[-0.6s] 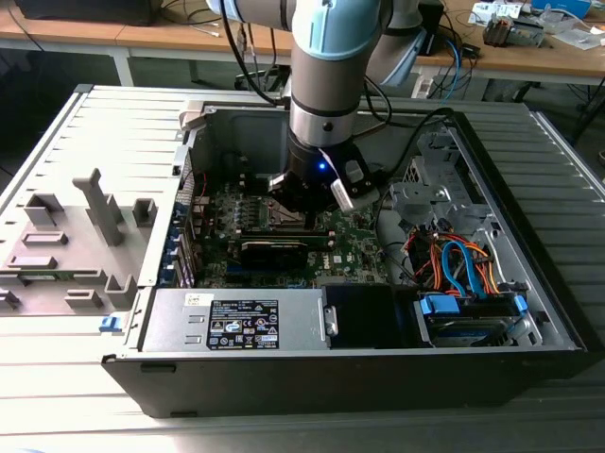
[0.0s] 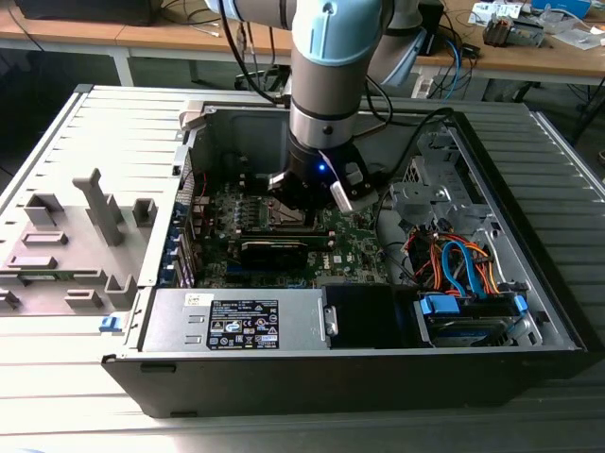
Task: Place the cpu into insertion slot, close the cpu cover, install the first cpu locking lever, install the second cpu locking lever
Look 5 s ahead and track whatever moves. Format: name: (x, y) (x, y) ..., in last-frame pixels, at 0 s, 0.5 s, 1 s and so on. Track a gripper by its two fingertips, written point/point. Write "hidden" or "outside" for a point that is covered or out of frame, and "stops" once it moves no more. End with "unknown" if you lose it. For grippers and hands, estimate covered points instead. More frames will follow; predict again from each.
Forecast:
metal CPU locking lever: (294, 217) (293, 220) (291, 224) (291, 224) (290, 226) stops
gripper: (309, 221)/(309, 221) (297, 218)/(297, 218) (285, 220)/(284, 220) (284, 222)/(283, 222) (274, 223)/(274, 223) (270, 226)/(269, 226) (269, 227)/(269, 227) (265, 229)/(265, 229) stops

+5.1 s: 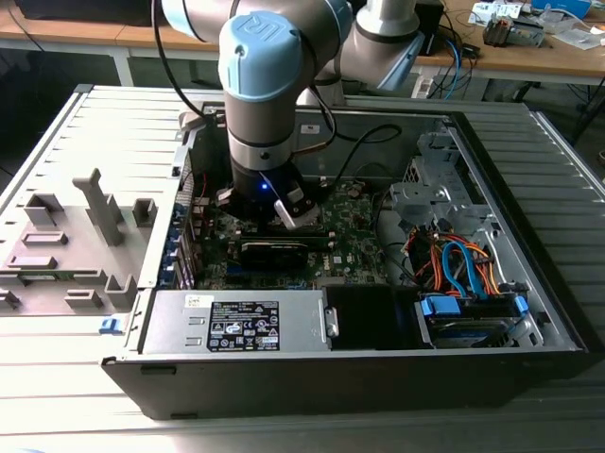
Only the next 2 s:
gripper: (264, 229)/(264, 229) (266, 225)/(266, 225) (276, 222)/(276, 222) (284, 212)/(284, 212) (287, 215)/(287, 215)

